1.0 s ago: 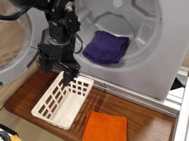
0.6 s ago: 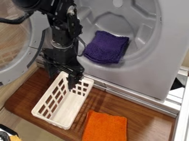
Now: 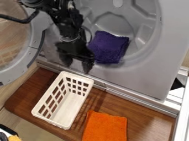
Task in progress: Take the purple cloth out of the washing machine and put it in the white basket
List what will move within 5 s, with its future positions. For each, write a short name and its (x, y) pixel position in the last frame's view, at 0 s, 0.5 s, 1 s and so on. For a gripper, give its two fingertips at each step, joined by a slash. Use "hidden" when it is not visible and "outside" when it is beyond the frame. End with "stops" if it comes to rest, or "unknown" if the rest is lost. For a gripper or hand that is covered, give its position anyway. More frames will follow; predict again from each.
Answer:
purple cloth: (107, 48) (107, 48) (107, 47) (107, 46) (103, 50) (94, 61) (85, 71) (77, 82) (73, 88) (71, 93) (70, 94)
black robot gripper: (68, 67)/(87, 73) (76, 60)/(93, 66) (80, 63)/(92, 67) (85, 65)/(92, 68) (83, 71)/(87, 72) (74, 80)/(78, 81) (64, 90)/(68, 91) (55, 100)/(59, 101) (50, 110)/(55, 111) (46, 113)/(55, 115) (41, 101)/(59, 106)

